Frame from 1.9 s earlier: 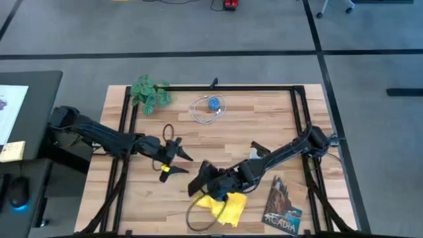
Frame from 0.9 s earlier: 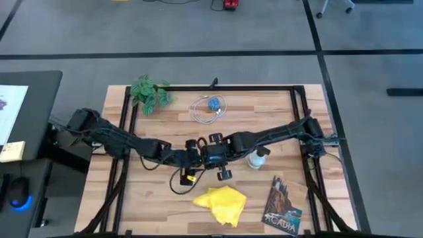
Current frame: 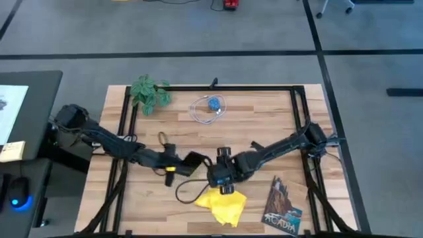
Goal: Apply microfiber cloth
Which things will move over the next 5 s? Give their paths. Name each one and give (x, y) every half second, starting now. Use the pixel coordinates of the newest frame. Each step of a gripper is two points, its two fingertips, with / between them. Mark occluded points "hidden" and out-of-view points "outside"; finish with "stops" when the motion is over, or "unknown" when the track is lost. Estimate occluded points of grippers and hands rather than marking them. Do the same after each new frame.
black smartphone: (191, 163) (185, 165) (180, 167) (174, 169) (178, 167) (179, 166) (180, 167) (183, 166) (184, 165) stops
yellow microfiber cloth: (223, 204) (223, 204) (223, 204) (223, 204) (223, 204) (223, 204) (223, 204) (223, 204) (223, 204) (213, 194) (197, 176)
left gripper: (191, 163)/(190, 167) (188, 164)/(186, 169) (185, 165)/(183, 171) (182, 166)/(180, 174) (184, 163)/(182, 175) (185, 163)/(184, 173) (184, 166)/(184, 170) stops
right gripper: (204, 161)/(200, 171) (194, 163)/(191, 171) (184, 165)/(182, 171) (173, 167)/(173, 171) (177, 165)/(177, 168) (178, 163)/(178, 167) (178, 161)/(178, 170) (185, 165)/(184, 182) (215, 195)/(211, 208) (208, 189)/(207, 194) (192, 174)/(190, 176)

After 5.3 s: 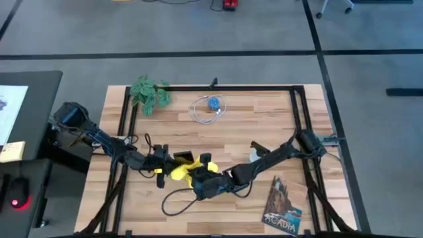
black smartphone: (185, 162) (185, 162) (185, 164) (185, 165) (184, 167) (184, 169) (189, 172) (195, 173) (198, 174) stops
yellow microfiber cloth: (194, 173) (203, 181) (207, 189) (208, 190) (208, 190) (208, 190) (208, 190) (208, 190) (207, 190) (205, 192) (204, 193)
left gripper: (185, 163)/(184, 166) (185, 164)/(184, 167) (186, 166)/(185, 169) (186, 166)/(185, 169) (187, 168)/(186, 172) (188, 169)/(186, 175) (193, 171)/(189, 179) (203, 176)/(198, 187) (206, 179)/(200, 191) (204, 180)/(199, 193) (203, 182)/(198, 195)
right gripper: (188, 171)/(187, 173) (199, 179)/(198, 182) (203, 183)/(202, 191) (201, 178)/(199, 190) (194, 175)/(193, 183) (188, 171)/(187, 175) (190, 168)/(190, 174) (191, 160)/(191, 174) (191, 160)/(193, 174) (191, 164)/(195, 174) (190, 168)/(197, 174)

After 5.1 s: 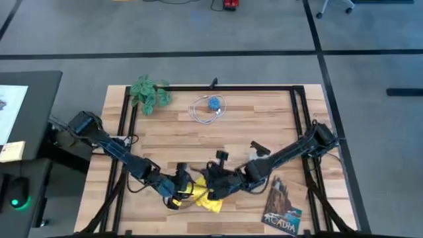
black smartphone: (199, 173) (199, 179) (188, 176) (181, 172) (182, 166) (183, 159) stops
yellow microfiber cloth: (204, 193) (205, 193) (205, 193) (205, 193) (205, 193) (204, 192) (197, 174) (194, 169) (195, 170) (198, 166) (200, 162)
left gripper: (203, 182)/(198, 195) (188, 175)/(187, 187) (189, 171)/(187, 181) (189, 171)/(187, 175) (186, 164)/(185, 167) (182, 157)/(182, 159) stops
right gripper: (190, 169)/(198, 175) (196, 176)/(196, 180) (187, 175)/(187, 178) (184, 173)/(184, 177) (192, 179)/(192, 185) (200, 185)/(200, 192) (192, 171)/(191, 175) (188, 168)/(187, 171) (189, 169)/(188, 171) (192, 164)/(190, 167) (194, 160)/(193, 162)

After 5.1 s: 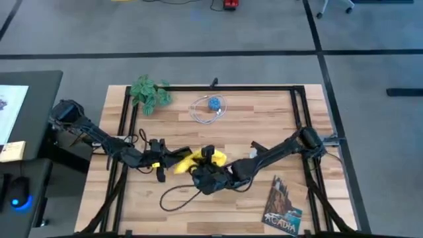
yellow microfiber cloth: (200, 161) (198, 150) (196, 146) (193, 151) (193, 159) (196, 169) (212, 186) (224, 191) (231, 191) (232, 191) (235, 190)
right gripper: (194, 159)/(193, 161) (192, 146)/(191, 149) (189, 141)/(188, 144) (187, 147)/(185, 150) (187, 155)/(186, 158) (191, 166)/(190, 168) (205, 185)/(204, 187) (219, 190)/(217, 192) (227, 191)/(225, 193) (228, 190)/(226, 192) (231, 189)/(229, 191)

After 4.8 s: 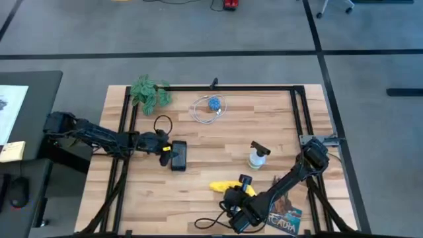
yellow microfiber cloth: (233, 190) (238, 191) (241, 194) (243, 199) stops
left gripper: (178, 153)/(177, 155) (178, 153)/(175, 156) (178, 151)/(175, 156) (178, 146)/(175, 156) (170, 143)/(168, 154) (165, 141)/(162, 152) (169, 136)/(166, 147) (171, 132)/(167, 141) (171, 130)/(167, 140) (171, 124)/(170, 133) (169, 123)/(171, 130)
right gripper: (229, 189)/(227, 191) (234, 189)/(232, 191) (239, 189)/(234, 196) (245, 189)/(235, 204) (259, 177)/(256, 194) (274, 156)/(275, 169) (279, 142)/(282, 151) (271, 142)/(275, 154) (266, 138)/(270, 150) (264, 134)/(266, 145) (264, 134)/(266, 145)

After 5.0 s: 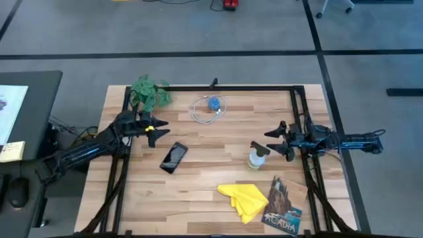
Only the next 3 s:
left gripper: (169, 123)/(171, 130) (169, 136)/(167, 147) stops

